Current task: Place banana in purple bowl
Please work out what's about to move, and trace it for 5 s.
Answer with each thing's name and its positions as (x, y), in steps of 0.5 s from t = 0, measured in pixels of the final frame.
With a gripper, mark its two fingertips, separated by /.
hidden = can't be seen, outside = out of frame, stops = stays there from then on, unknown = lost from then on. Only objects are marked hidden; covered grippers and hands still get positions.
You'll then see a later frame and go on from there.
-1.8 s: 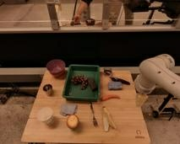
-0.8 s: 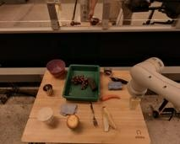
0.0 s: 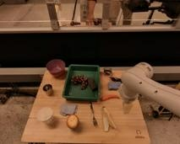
robot's right gripper: (127, 111)/(119, 91) (121, 114)/(113, 93) (118, 116)/(109, 96) (117, 118)/(107, 99) (116, 120)/(105, 102) (115, 122)/(104, 104) (114, 123)/(104, 105) (114, 125)/(104, 107) (113, 126)/(104, 109) (113, 126)/(104, 110) (110, 123)/(105, 114)

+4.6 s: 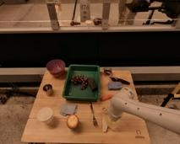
peeled banana: (108, 120) (109, 121) (110, 122) (111, 123) (113, 123) (114, 123) (113, 123) (111, 123) (109, 123) (107, 123) (105, 123)
robot's right gripper: (112, 125)/(105, 111) (110, 122)/(106, 115) (108, 119)/(107, 117) (111, 118)/(111, 116) (113, 118)/(112, 116) (113, 118)/(112, 116) (112, 118)/(112, 116) (110, 118)/(109, 116) (109, 118)/(108, 116) (107, 118)/(106, 116) (105, 118)/(105, 116)

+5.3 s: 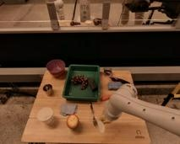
peeled banana: (103, 123) (101, 121) (99, 120) (97, 119) (95, 117) (94, 116) (91, 114) (88, 107) (84, 100) (80, 93) (76, 86)
robot's right gripper: (104, 117)/(104, 115) (102, 117)/(102, 114) (100, 115)/(100, 113) (98, 115)/(98, 112) (97, 113)/(97, 111) (95, 112)/(95, 110) (93, 111)/(93, 109) (91, 110)/(91, 108) (89, 102)/(89, 100) (85, 86)/(86, 84) (79, 82)/(79, 80)

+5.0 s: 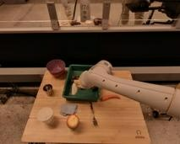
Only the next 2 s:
peeled banana: (76, 86) (82, 85) (76, 80) (61, 73) (52, 67)
robot's right gripper: (79, 82)/(79, 80) (84, 81)/(84, 79) (75, 76)/(75, 74) (59, 68)/(59, 67) (52, 62)/(52, 60)

